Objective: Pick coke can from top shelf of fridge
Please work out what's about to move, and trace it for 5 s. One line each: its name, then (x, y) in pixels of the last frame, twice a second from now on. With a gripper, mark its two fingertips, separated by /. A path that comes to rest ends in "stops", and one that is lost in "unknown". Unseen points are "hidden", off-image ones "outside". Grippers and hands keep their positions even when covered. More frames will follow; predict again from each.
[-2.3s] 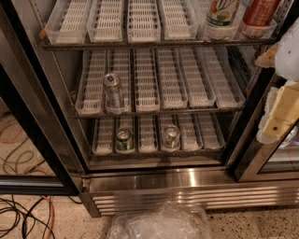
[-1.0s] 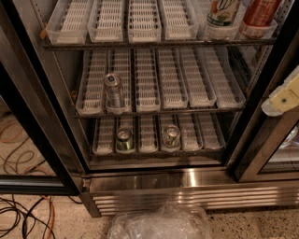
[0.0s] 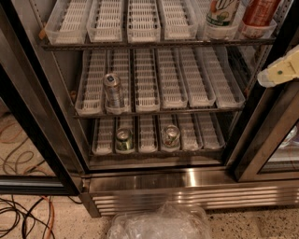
gripper: (261, 79)/(273, 72) (254, 72)/(267, 69) (247, 58)/(259, 58) (252, 41)/(263, 43) (262, 26)/(269, 31) (257, 23)/(266, 28) (255, 22)/(265, 27) (256, 22)/(265, 27) (258, 21)/(266, 25) (259, 12)/(266, 18) (256, 1)/(263, 8)

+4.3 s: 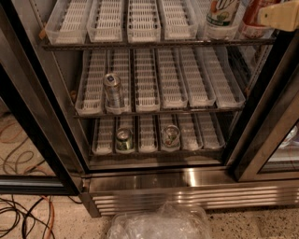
gripper: (260, 16)/(267, 21) (257, 5)/(264, 11) (253, 1)/(260, 6) (247, 0)/(257, 2) (242, 0)/(253, 3) (241, 9)/(253, 7) (241, 11)/(253, 8) (240, 8)/(253, 6) (238, 3)/(252, 4) (237, 2)/(252, 4) (236, 6)/(251, 6)

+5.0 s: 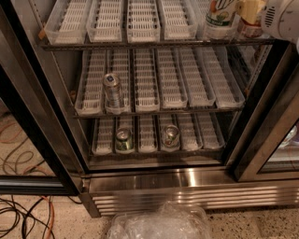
red coke can: (257, 9) (256, 8) (256, 7) (255, 5) (253, 2) (253, 0) (256, 0) (263, 0) (260, 7) (250, 19) (241, 39)
gripper: (236, 6)/(251, 6) (238, 4)/(250, 4) (239, 2)/(249, 2) (239, 0)/(248, 0) (237, 0)/(246, 0) (236, 0)/(245, 0) (241, 0)/(249, 0) (247, 0)/(255, 0) (242, 2)/(249, 5) (230, 6)/(238, 11) (221, 26)/(229, 31)

